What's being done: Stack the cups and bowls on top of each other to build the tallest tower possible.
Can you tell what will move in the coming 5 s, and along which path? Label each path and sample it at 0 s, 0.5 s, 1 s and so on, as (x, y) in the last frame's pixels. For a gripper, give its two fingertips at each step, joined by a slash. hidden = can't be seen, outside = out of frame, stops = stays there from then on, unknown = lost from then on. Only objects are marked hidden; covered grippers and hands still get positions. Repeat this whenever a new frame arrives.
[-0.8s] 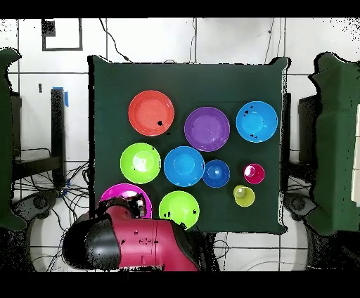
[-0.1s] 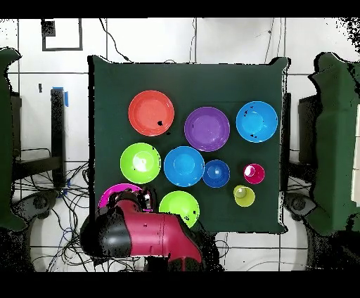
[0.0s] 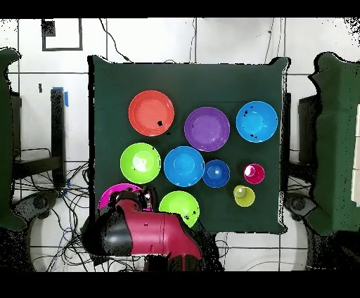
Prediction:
gripper: (133, 188)/(146, 187) (136, 186)/(148, 186) (138, 188)/(149, 187) (143, 192)/(154, 192) (150, 194)/(161, 194) (151, 192)/(162, 193) (152, 192)/(163, 193) (153, 194)/(164, 195) (153, 198)/(164, 198) (154, 200)/(165, 200) (157, 202)/(168, 202)

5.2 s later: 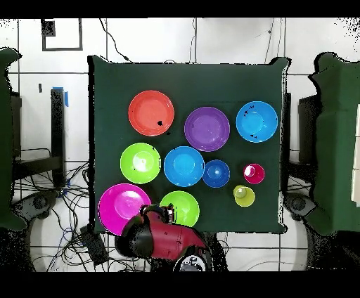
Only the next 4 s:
gripper: (159, 204)/(170, 205) (160, 201)/(171, 205) (161, 202)/(171, 208) (159, 206)/(167, 213) (156, 210)/(165, 216) (157, 211)/(166, 217) (159, 211)/(168, 217) (162, 211)/(171, 218) (164, 215)/(172, 221)

